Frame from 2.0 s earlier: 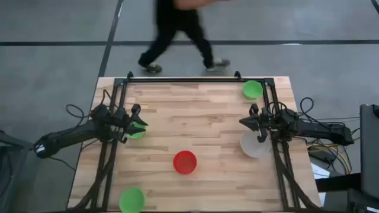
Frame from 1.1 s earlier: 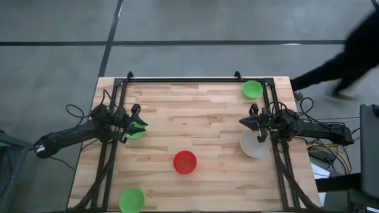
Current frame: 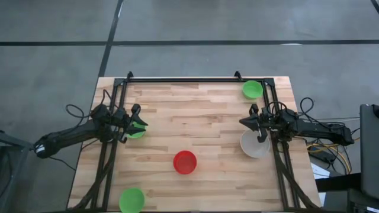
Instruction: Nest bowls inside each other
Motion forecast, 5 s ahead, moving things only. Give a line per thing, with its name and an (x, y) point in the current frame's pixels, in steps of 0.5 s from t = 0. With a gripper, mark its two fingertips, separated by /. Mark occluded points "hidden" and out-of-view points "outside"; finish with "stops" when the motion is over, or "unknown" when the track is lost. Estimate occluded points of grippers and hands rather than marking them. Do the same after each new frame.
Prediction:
robot's right gripper: (239, 121)/(239, 121) (239, 121)/(239, 121) (239, 121)/(239, 121) (240, 120)/(240, 120) (248, 116)/(248, 116) (260, 107)/(260, 107) (252, 93)/(252, 93) (247, 89)/(247, 89) (248, 89)/(248, 89) (248, 90)/(248, 90) (246, 91)/(246, 91)

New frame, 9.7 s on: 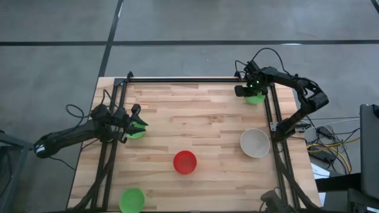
green bowl: (255, 95) (254, 94) (252, 91) (251, 86) (252, 88) (258, 97) (257, 105) (253, 110) (251, 111) (251, 114) (251, 118)
robot's right gripper: (243, 97)/(244, 97) (243, 97)/(243, 97) (243, 90)/(243, 90) (245, 84)/(245, 84) (246, 89)/(246, 89) (253, 100)/(253, 100) (256, 108)/(256, 108) (254, 116)/(254, 116) (253, 116)/(253, 116) (252, 117)/(252, 117) (252, 121)/(252, 121)

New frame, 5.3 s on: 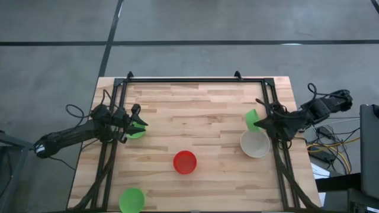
green bowl: (253, 121) (257, 131) (260, 137) (258, 140) (256, 142) stops
robot's right gripper: (254, 124)/(254, 124) (255, 132)/(255, 132) (256, 139)/(256, 139) (253, 142)/(253, 142) (250, 144)/(250, 144) (248, 145)/(248, 145) (248, 146)/(248, 145) (247, 146)/(249, 146) (247, 143)/(248, 142) stops

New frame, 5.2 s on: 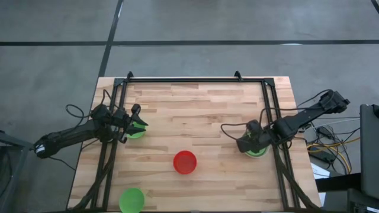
robot's right gripper: (243, 143)/(245, 142) (240, 146)/(242, 146) (240, 148)/(242, 148) (240, 152)/(242, 151) (243, 150)/(244, 150) (244, 148)/(245, 148) (244, 149)/(246, 148) (244, 150)/(245, 149) (244, 150)/(245, 150) (242, 150)/(242, 150) (234, 148)/(234, 148)

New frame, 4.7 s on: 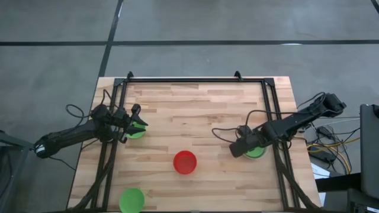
green bowl: (253, 146) (253, 146) (253, 146) (253, 146) (252, 146) (248, 146) (242, 146) (234, 146) (225, 147) stops
white bowl: (253, 145) (253, 145) (253, 145) (253, 145) (252, 145) (248, 145) (242, 145) (233, 146) (224, 147) stops
robot's right gripper: (239, 149)/(239, 149) (234, 148)/(234, 148) (241, 144)/(241, 144) (241, 145)/(241, 145) (240, 147)/(240, 147) (235, 148)/(235, 148) (229, 150)/(229, 150) (220, 148)/(220, 148) (211, 147)/(211, 146) stops

